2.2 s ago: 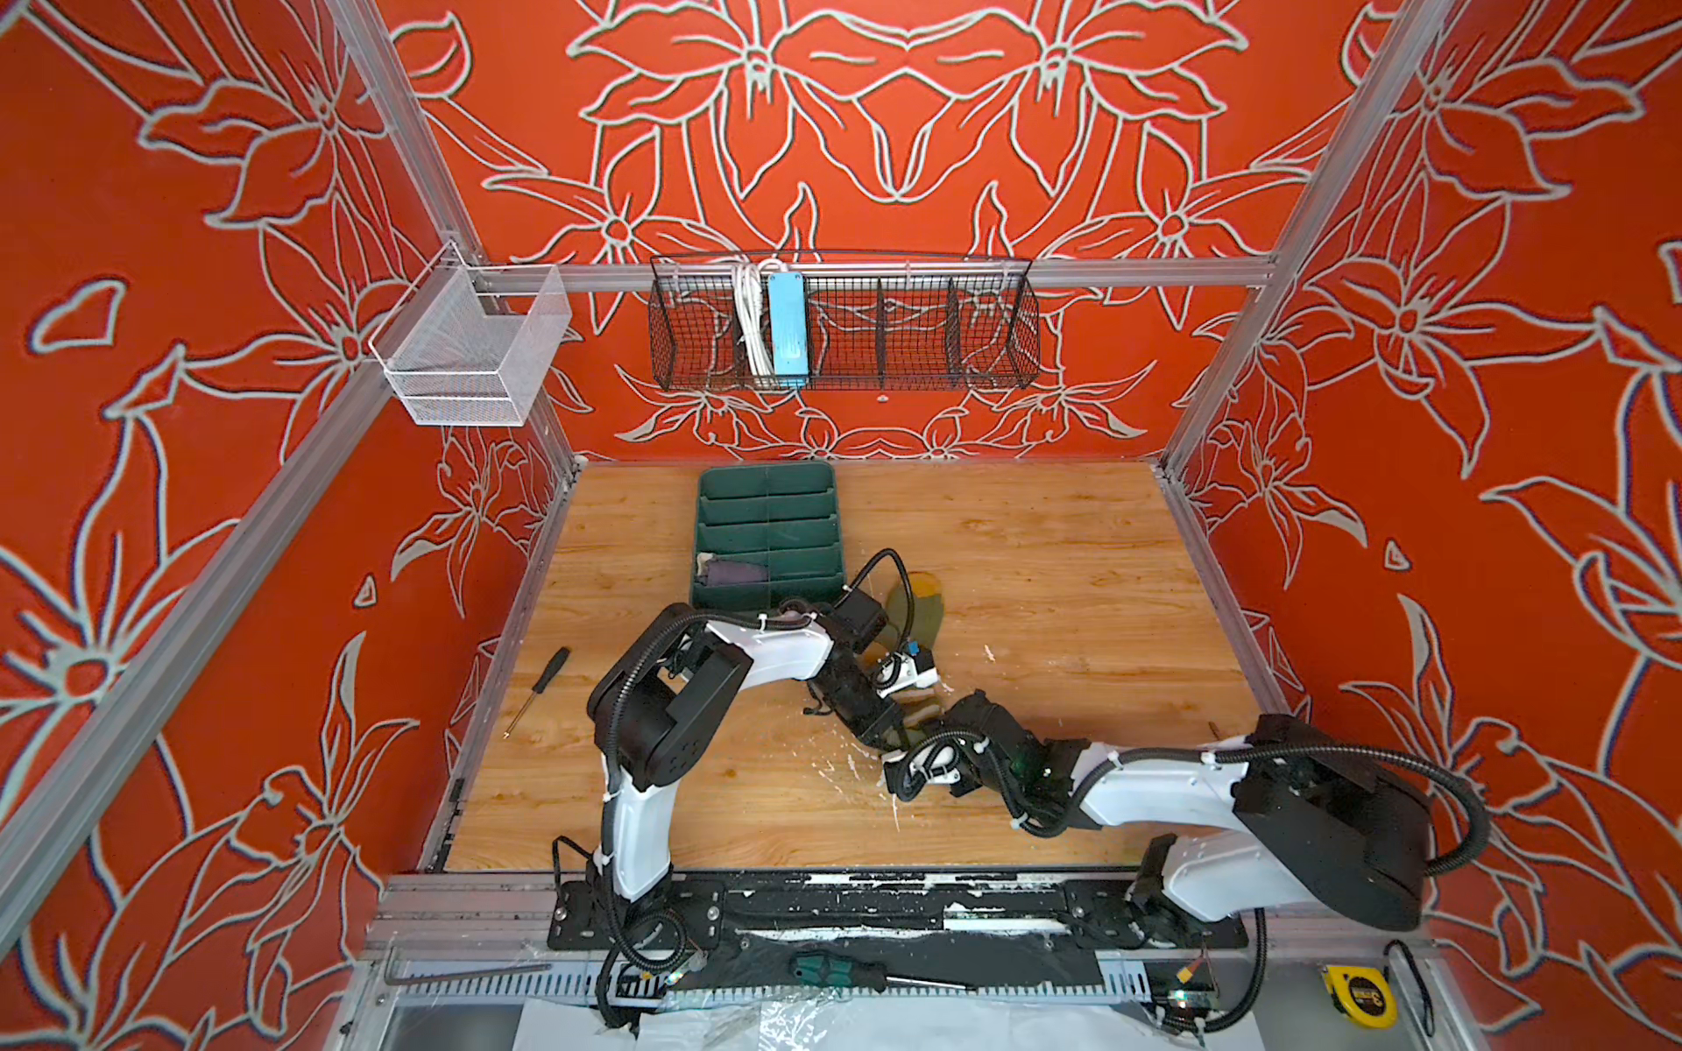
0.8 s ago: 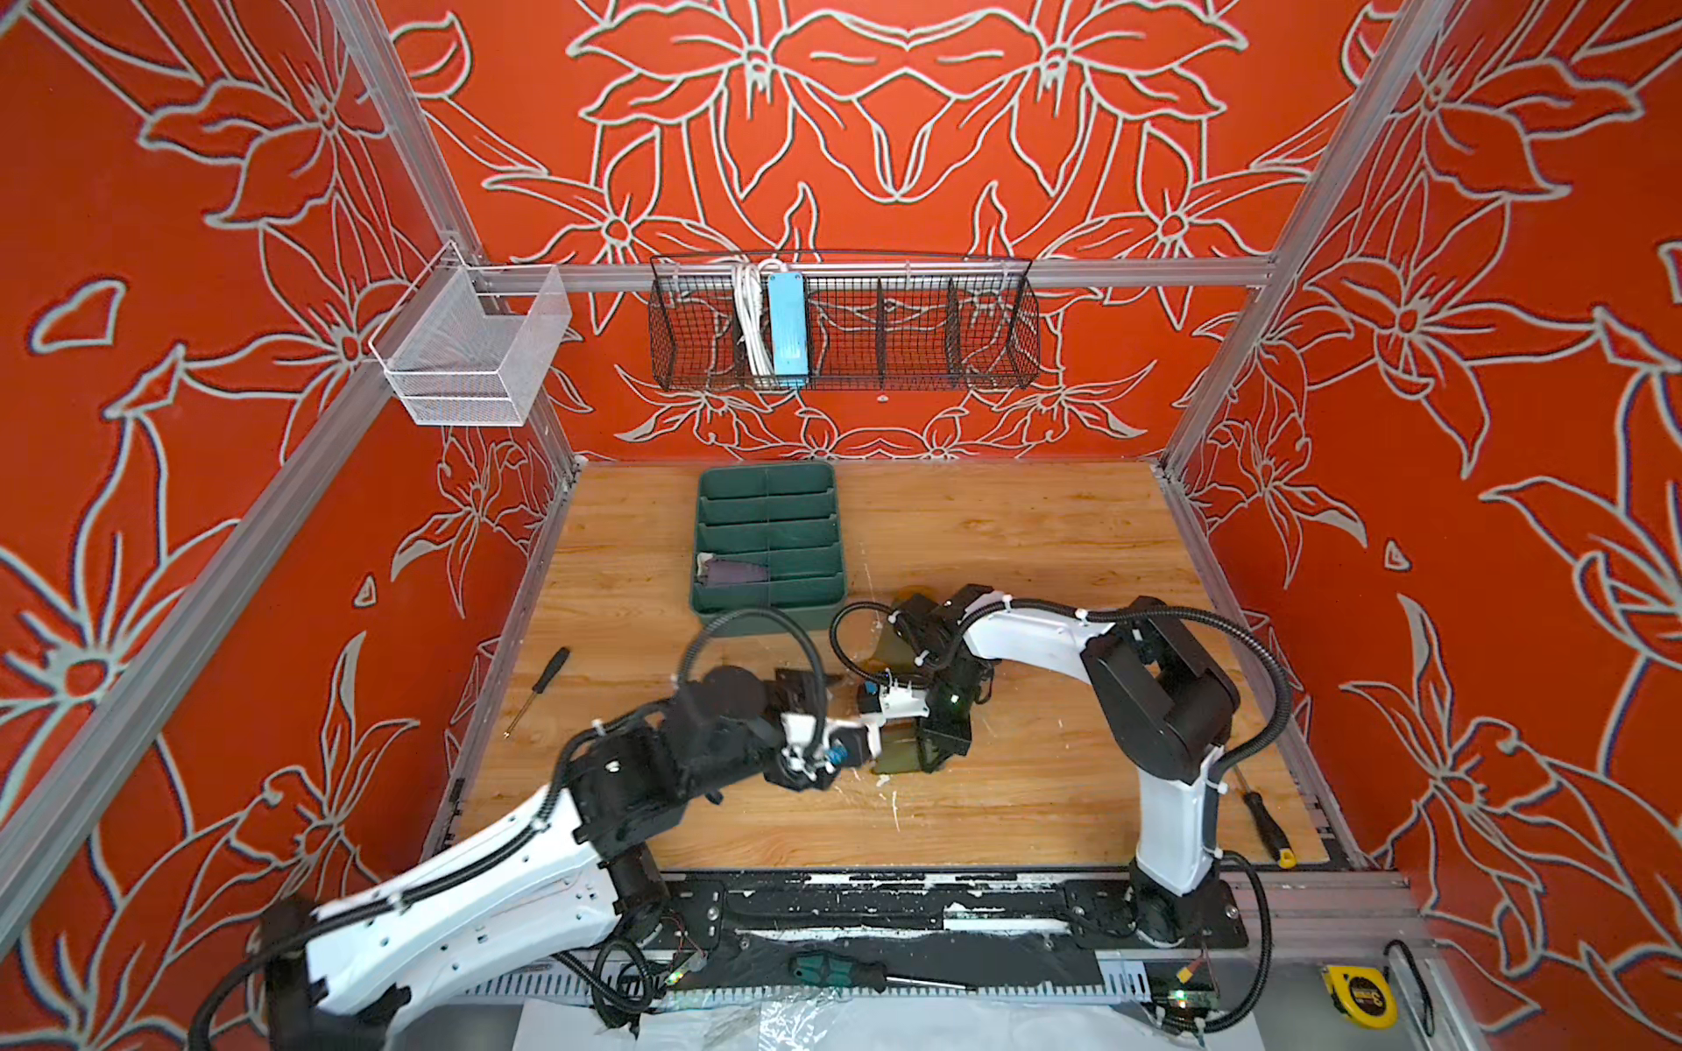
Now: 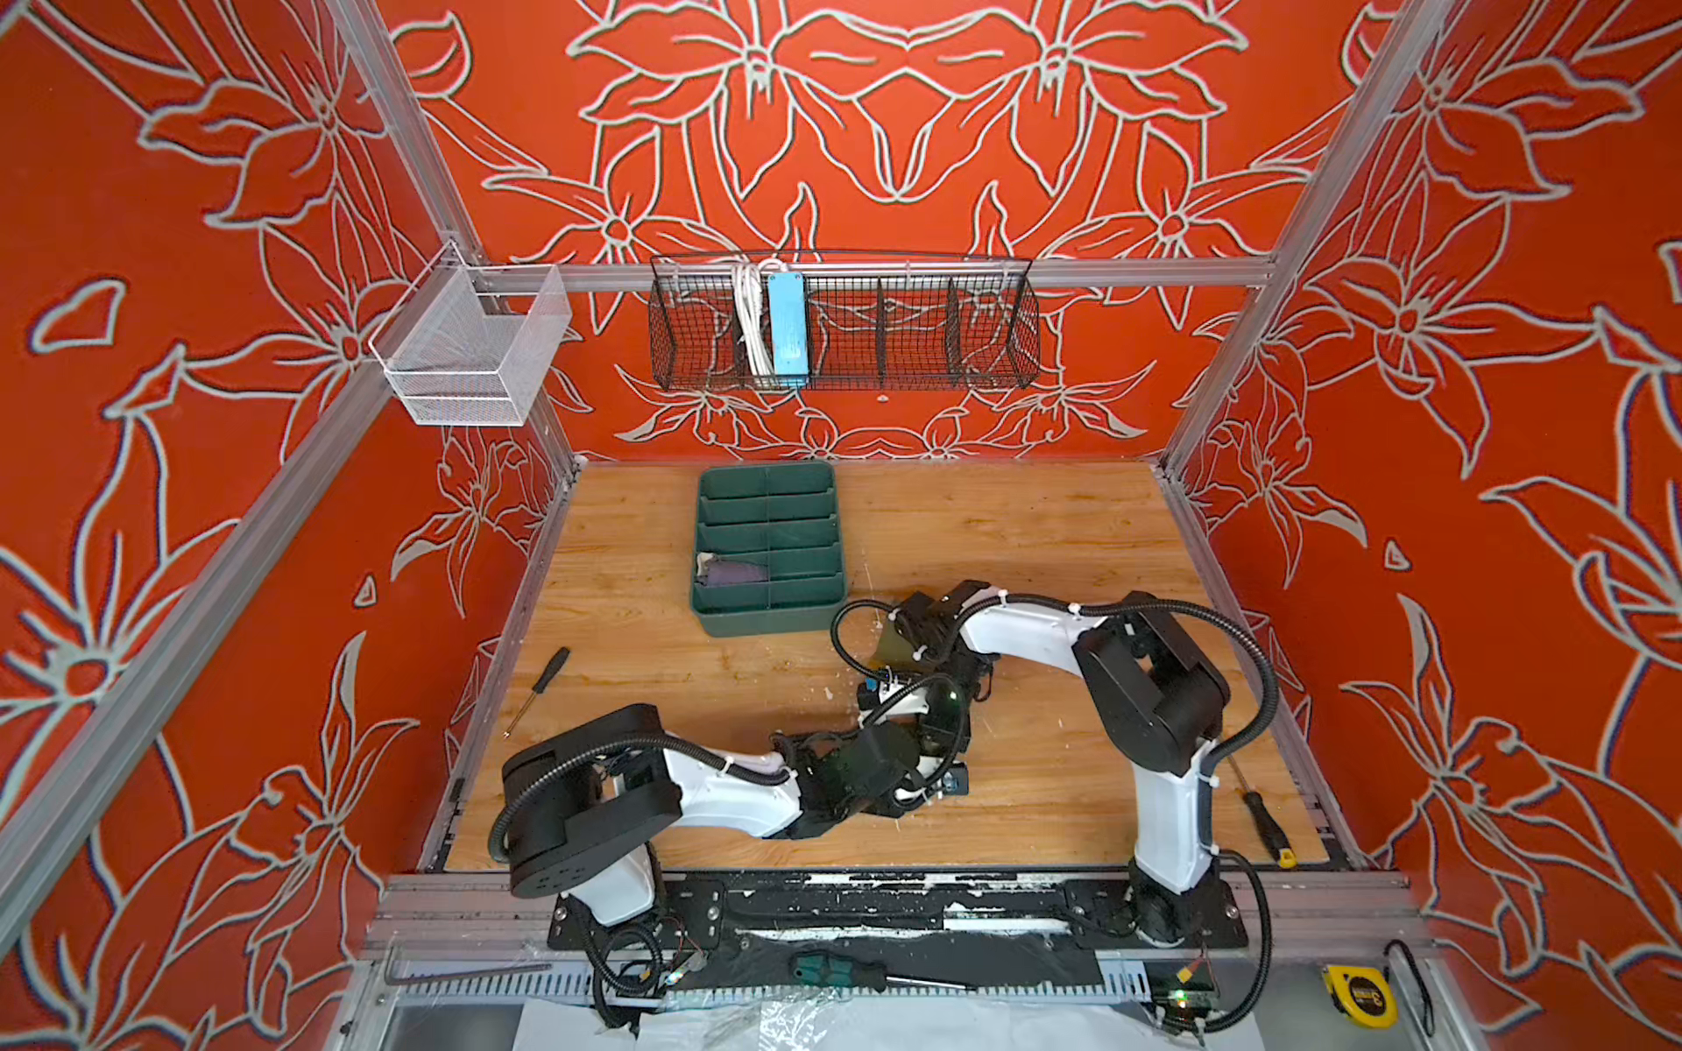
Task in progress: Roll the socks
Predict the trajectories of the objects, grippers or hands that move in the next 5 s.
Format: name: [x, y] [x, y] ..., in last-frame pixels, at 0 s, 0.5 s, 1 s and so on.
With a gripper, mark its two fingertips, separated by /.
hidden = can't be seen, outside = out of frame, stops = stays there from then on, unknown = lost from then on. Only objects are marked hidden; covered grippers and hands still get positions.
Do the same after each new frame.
olive green sock with yellow toe: [901, 688] [901, 688] [901, 675] [912, 683] [909, 688] [907, 694] [899, 699] [898, 712] stops
left gripper: [915, 754]/[933, 749] [909, 751]/[928, 746] [893, 746]/[915, 741] [901, 772]/[925, 765] [896, 780]/[920, 772] [888, 778]/[912, 770] [865, 728]/[886, 712] [794, 710]/[806, 662] [837, 769]/[848, 734] [888, 785]/[909, 777] [897, 781]/[918, 773]
right gripper: [930, 754]/[933, 733] [933, 754]/[936, 733] [975, 673]/[980, 638] [1046, 665]/[1075, 612] [922, 788]/[938, 765] [901, 778]/[920, 757] [886, 794]/[899, 772] [891, 804]/[901, 783] [905, 800]/[914, 780] [911, 784]/[921, 766] [918, 777]/[929, 758]

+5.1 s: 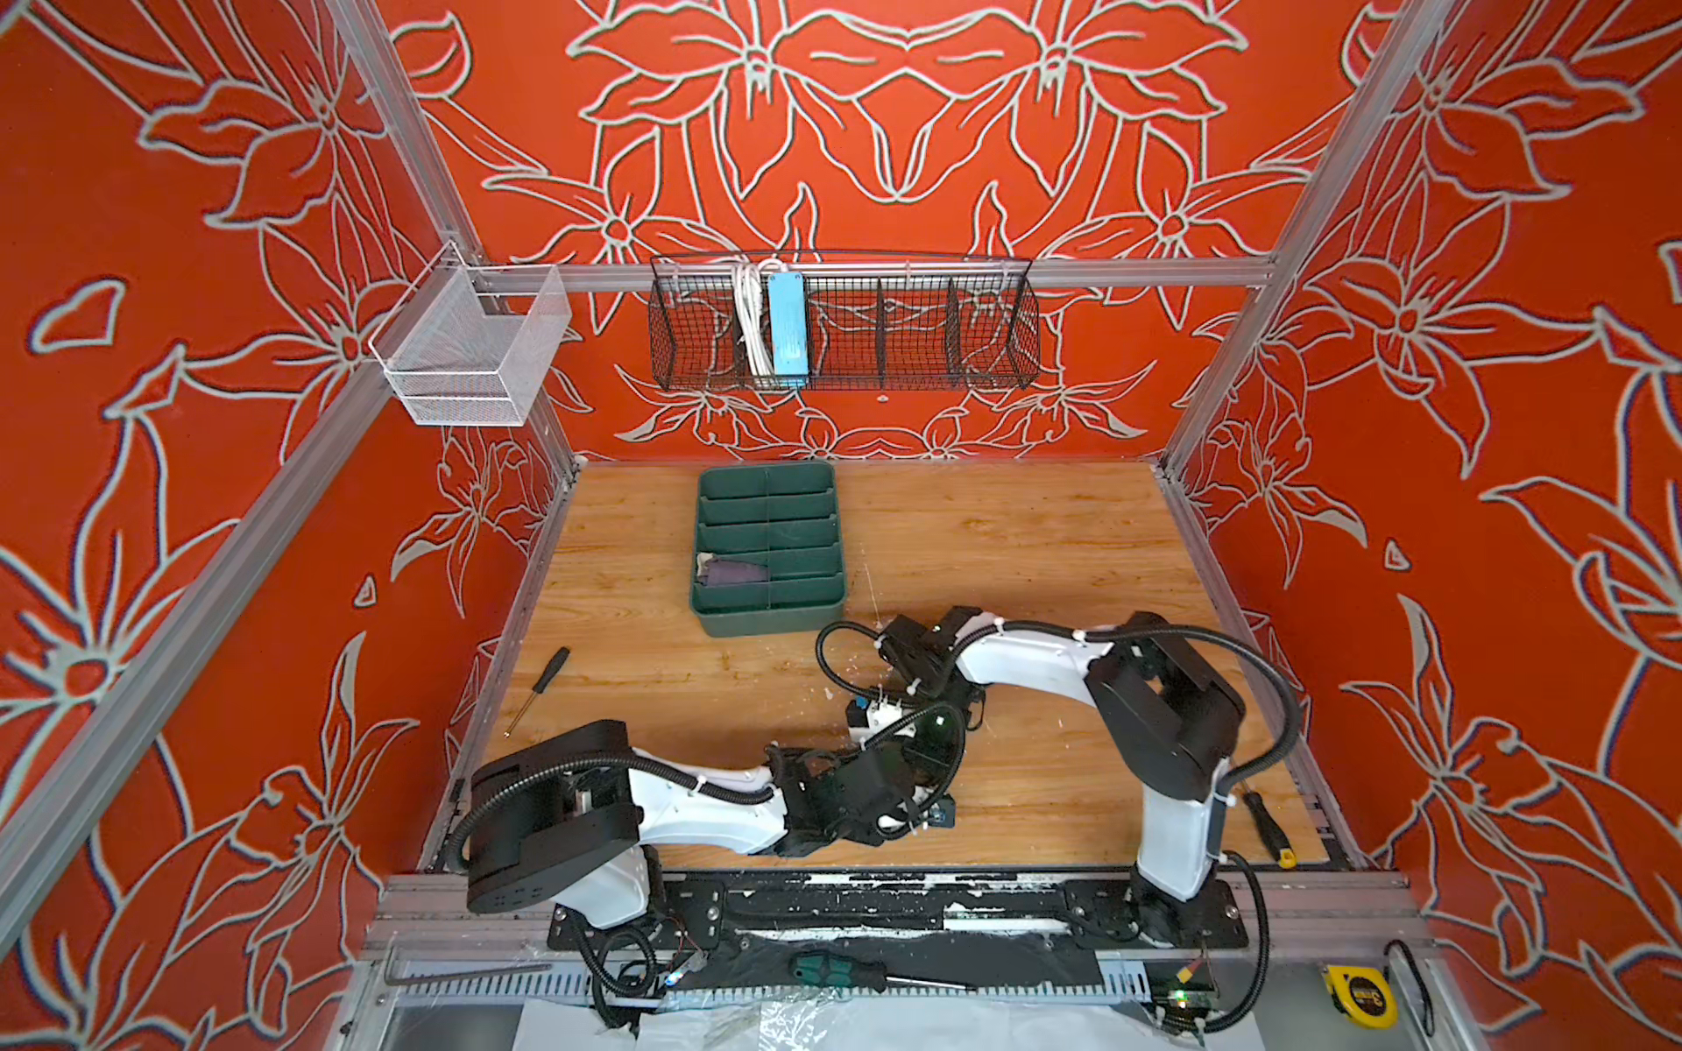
left gripper: [899, 780]/[920, 772] [904, 778]/[928, 770] [901, 783]/[925, 775] [899, 791]/[925, 783] [897, 793]/[921, 785] [893, 791]/[917, 783] [891, 786]/[915, 779] [865, 741]/[890, 721] [833, 685]/[859, 651] [837, 726]/[860, 688] [865, 815]/[884, 783]
right gripper: [920, 775]/[930, 757] [938, 688]/[928, 654] [1035, 620]/[1080, 594] [991, 754]/[999, 728] [960, 781]/[976, 755] [917, 786]/[936, 762] [908, 781]/[927, 758] [907, 783]/[922, 760] [907, 787]/[919, 763] [915, 791]/[925, 769] [928, 796]/[936, 775]

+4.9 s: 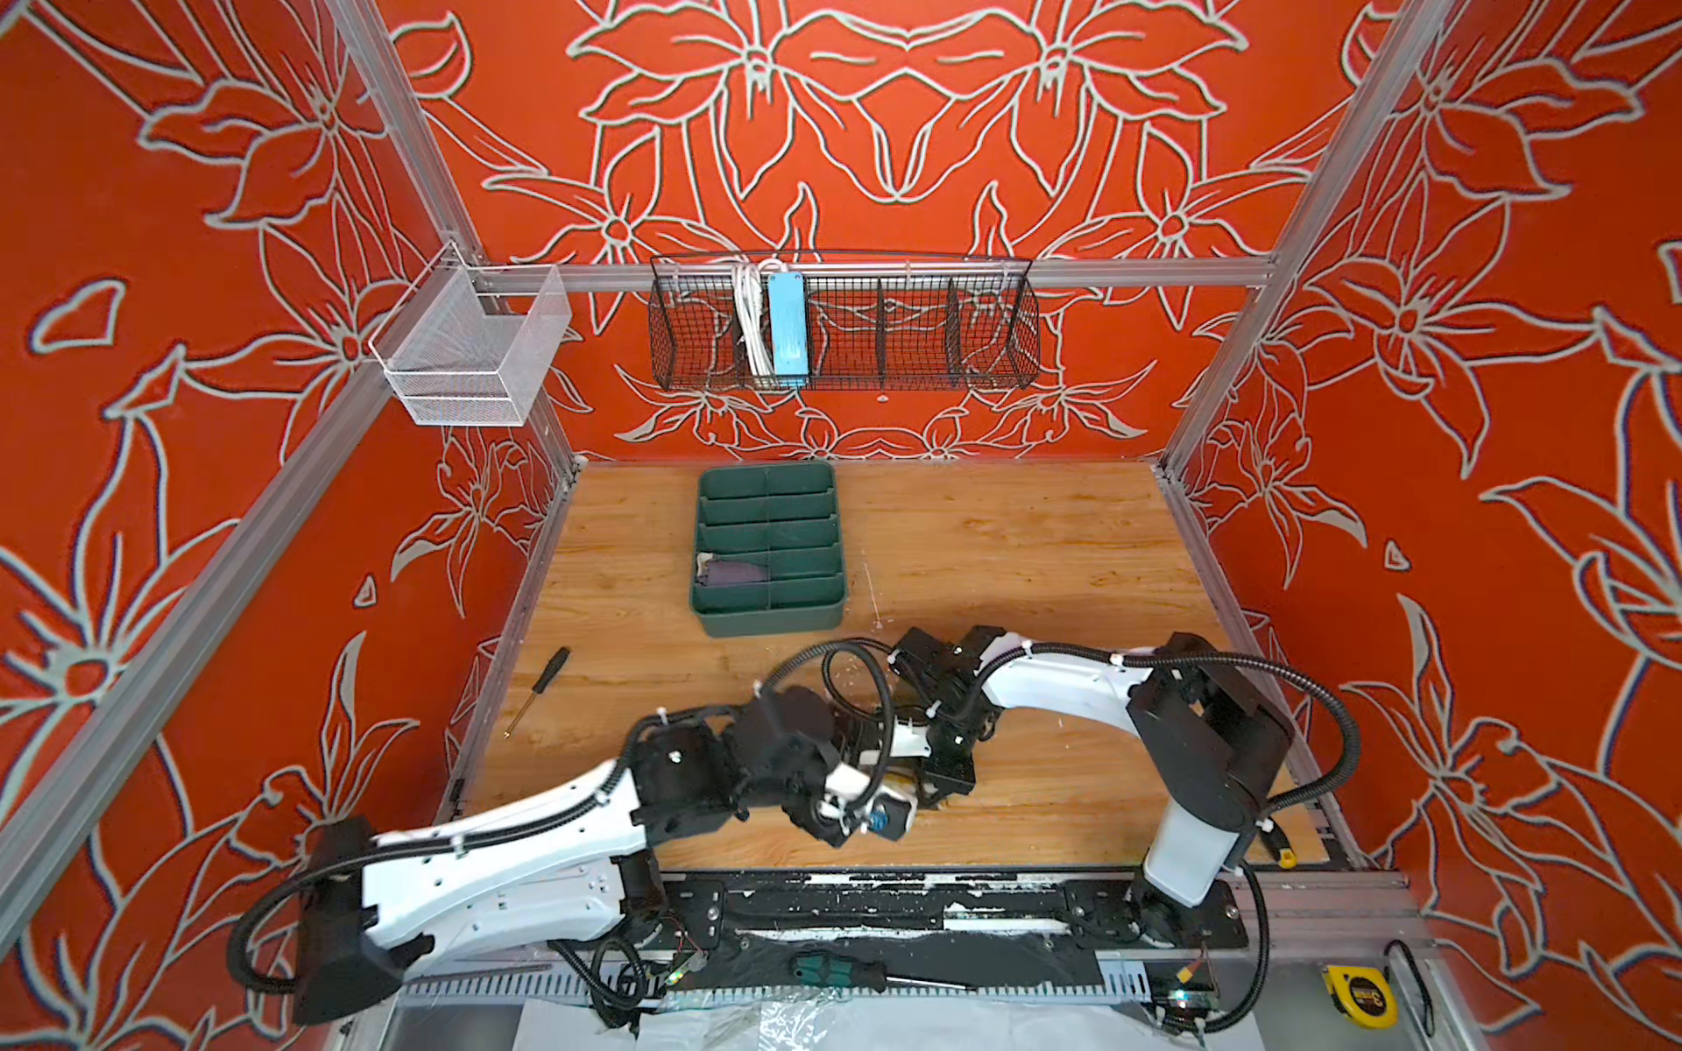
left gripper: [862, 817]/[880, 783] [888, 803]/[908, 786] [910, 794]/[931, 786] [918, 796]/[939, 788] [922, 792]/[946, 784] [922, 802]/[945, 794] [927, 802]/[948, 792] [922, 794]/[943, 783] [922, 794]/[943, 783] [917, 796]/[939, 785] [902, 794]/[925, 780]
right gripper: [928, 796]/[936, 775] [931, 794]/[939, 773] [936, 793]/[944, 772] [950, 782]/[961, 759] [1009, 659]/[1065, 603] [1016, 703]/[1060, 651] [959, 784]/[1001, 764] [943, 788]/[981, 769] [941, 780]/[972, 757] [927, 787]/[953, 763] [923, 790]/[945, 767]

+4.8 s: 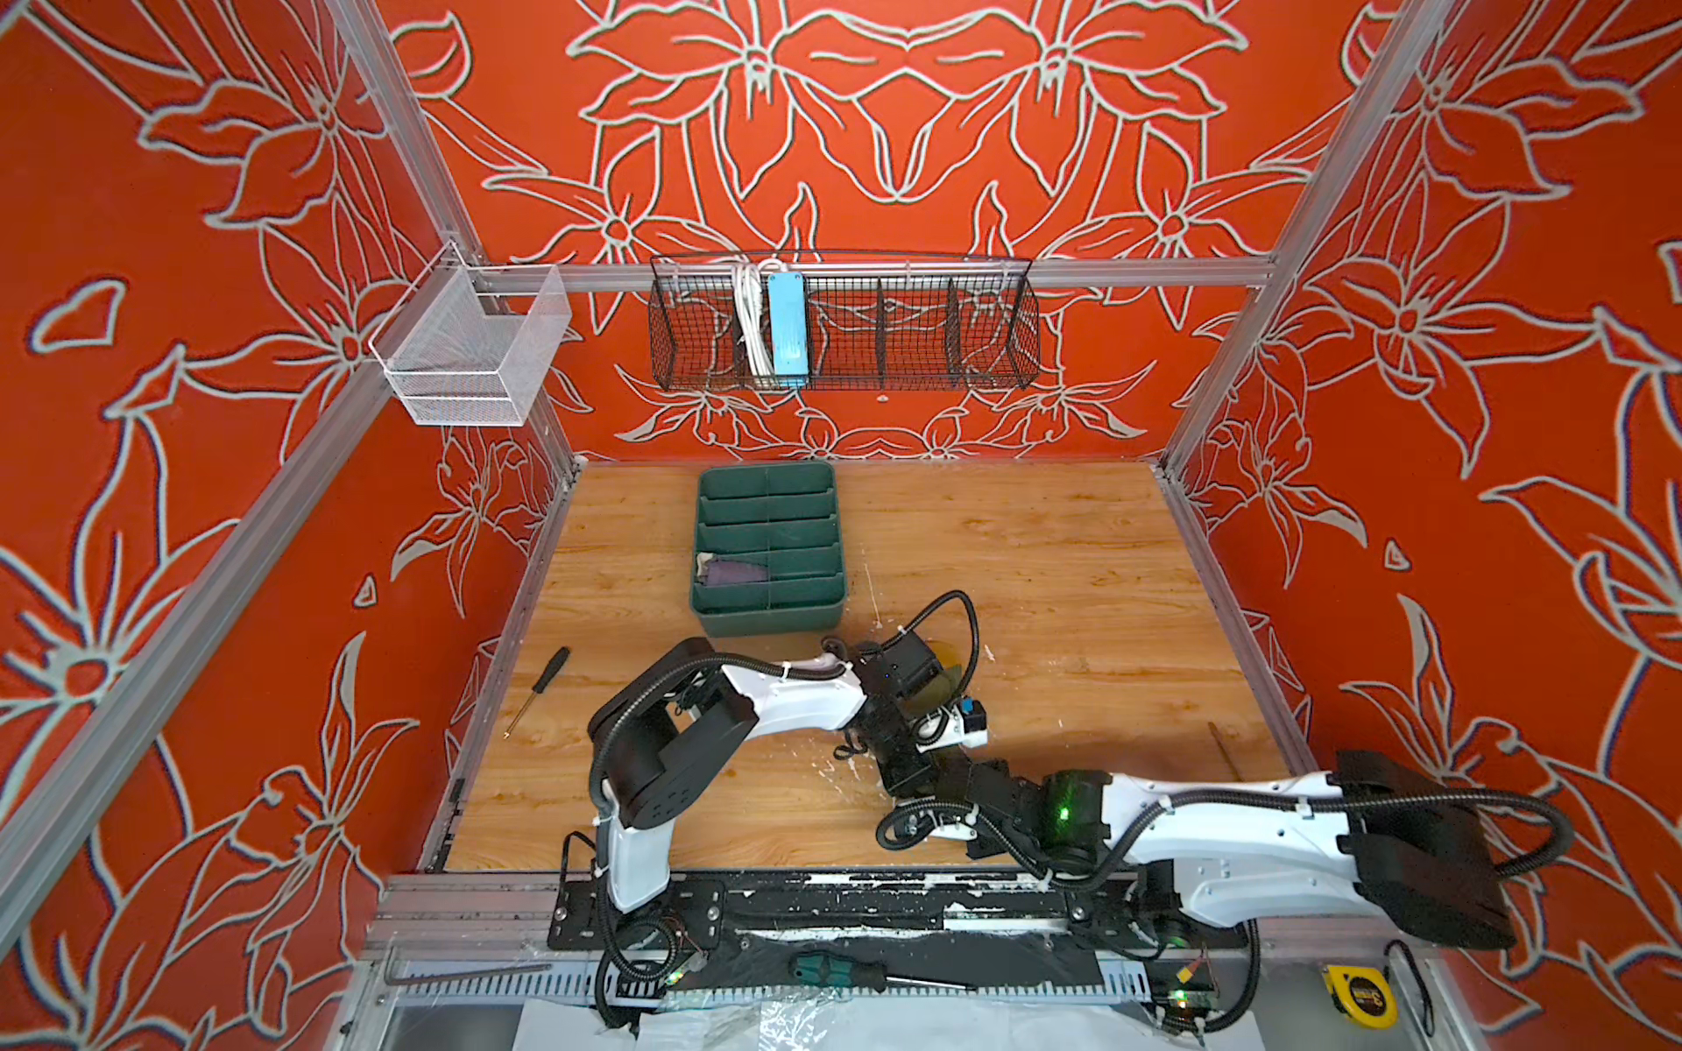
left gripper: [912, 799]/[936, 788] [891, 789]/[912, 771] [870, 779]/[888, 753] [849, 770]/[865, 736] [895, 783]/[917, 773] [879, 787]/[892, 758] [877, 792]/[889, 759] [907, 796]/[929, 784] [915, 790]/[937, 779] [922, 783]/[946, 775] [930, 778]/[953, 769]
right gripper: [922, 788]/[946, 765] [924, 792]/[943, 769] [926, 795]/[939, 773] [928, 799]/[936, 778] [945, 799]/[955, 778] [950, 799]/[959, 778] [950, 795]/[958, 774] [948, 783]/[957, 762] [947, 771]/[957, 749] [946, 759]/[957, 736] [963, 759]/[975, 731]

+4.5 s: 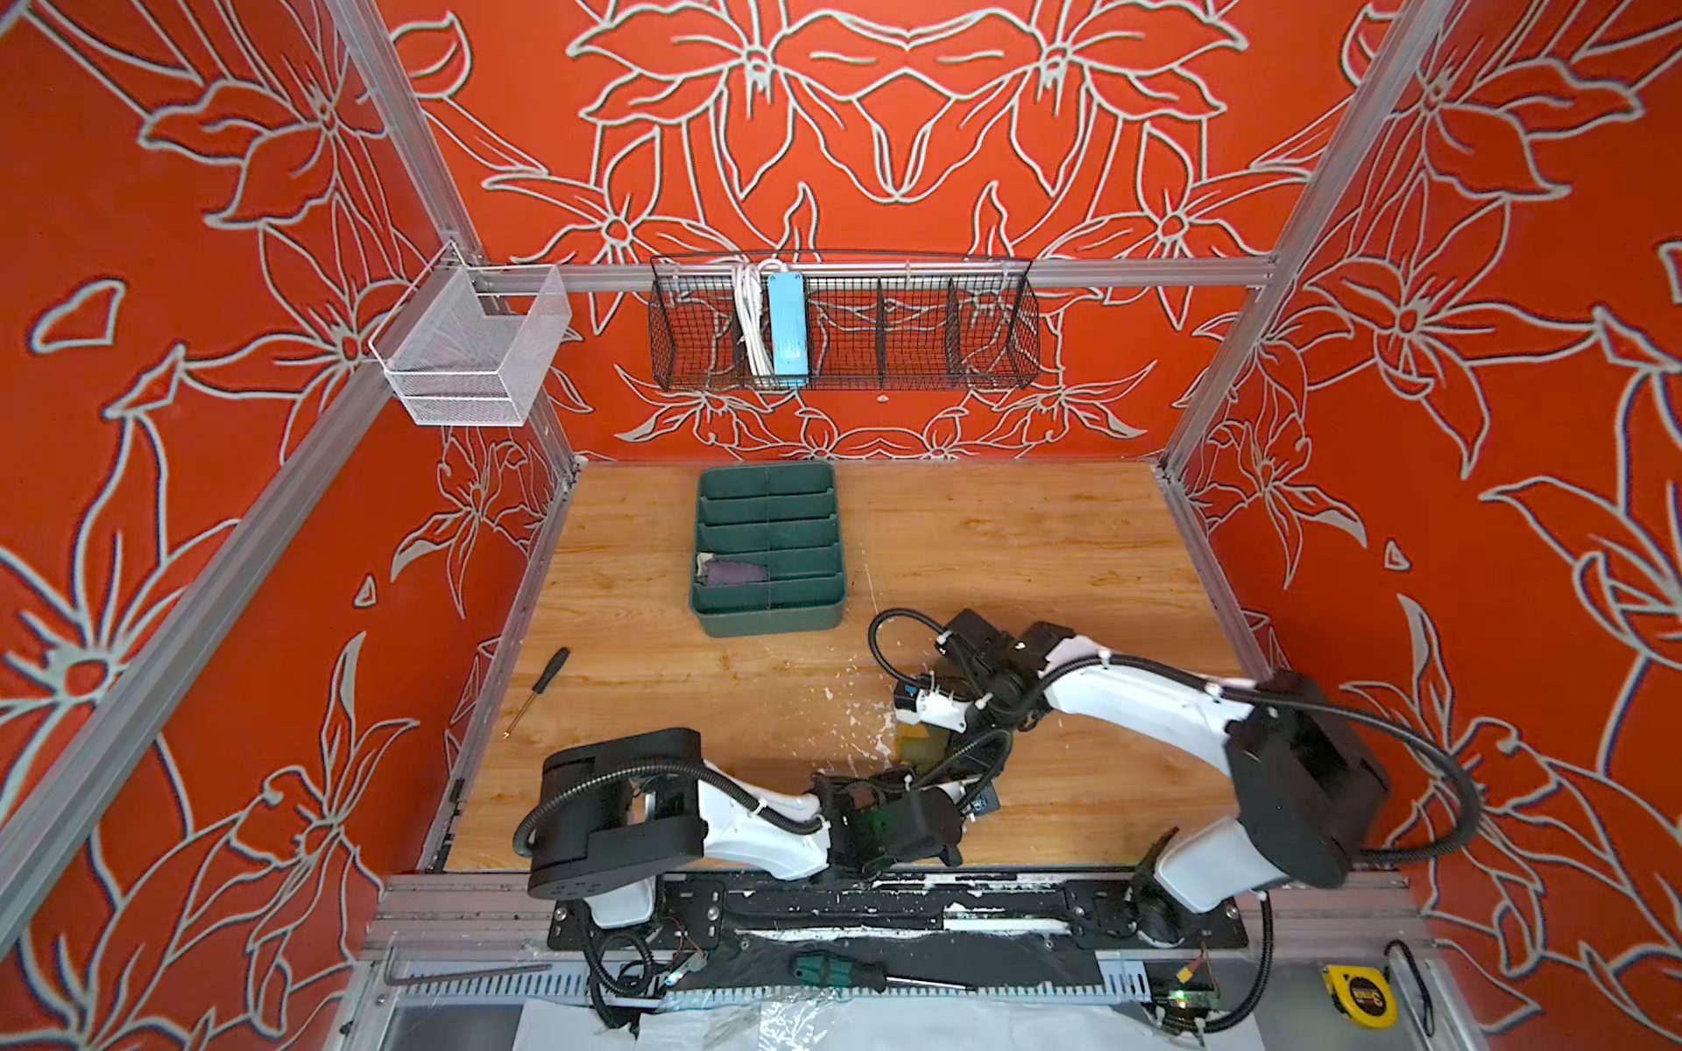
left gripper: [922, 783]/[946, 775] [930, 778]/[953, 769] [937, 774]/[959, 764] [943, 769]/[964, 759] [940, 766]/[961, 755] [931, 749]/[953, 736] [894, 700]/[909, 661] [833, 684]/[797, 597] [888, 779]/[868, 732] [928, 794]/[917, 770] [941, 784]/[947, 768]
right gripper: [946, 759]/[957, 736] [963, 759]/[975, 731] [980, 759]/[994, 726] [986, 760]/[1002, 726] [951, 764]/[969, 738] [937, 766]/[954, 739] [935, 784]/[948, 758] [946, 797]/[956, 773] [957, 789]/[966, 765] [962, 783]/[970, 759] [973, 781]/[981, 758]

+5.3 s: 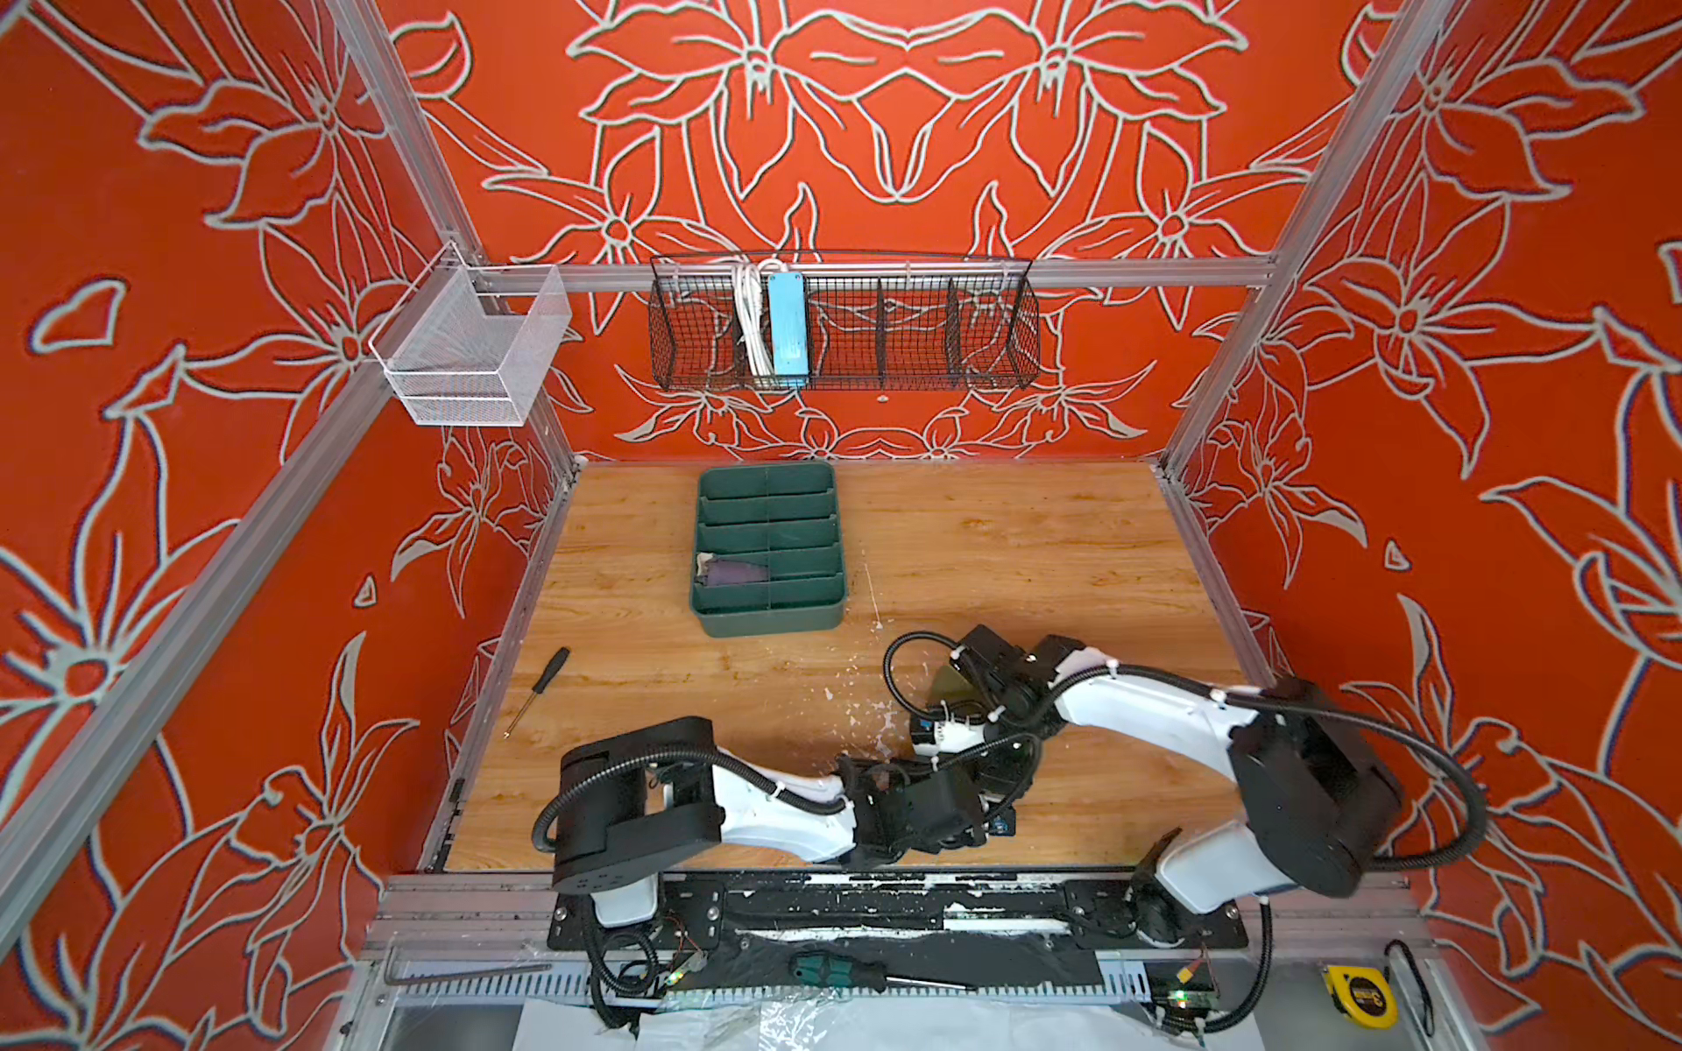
left gripper: [949, 778]/[964, 767] [946, 770]/[970, 762] [954, 775]/[975, 765] [945, 759]/[966, 750] [936, 747]/[957, 739] [925, 751]/[946, 741] [846, 702]/[875, 673] [898, 746]/[887, 697] [943, 773]/[955, 753] [961, 770]/[979, 760] [962, 764]/[983, 753]
right gripper: [980, 780]/[988, 757] [1056, 644]/[1080, 625] [1043, 696]/[1072, 646] [994, 723]/[1018, 687] [953, 746]/[974, 722] [949, 759]/[967, 733] [967, 786]/[978, 759] [979, 783]/[990, 759] [989, 776]/[999, 753] [991, 775]/[1001, 751] [1014, 736]/[1028, 714]

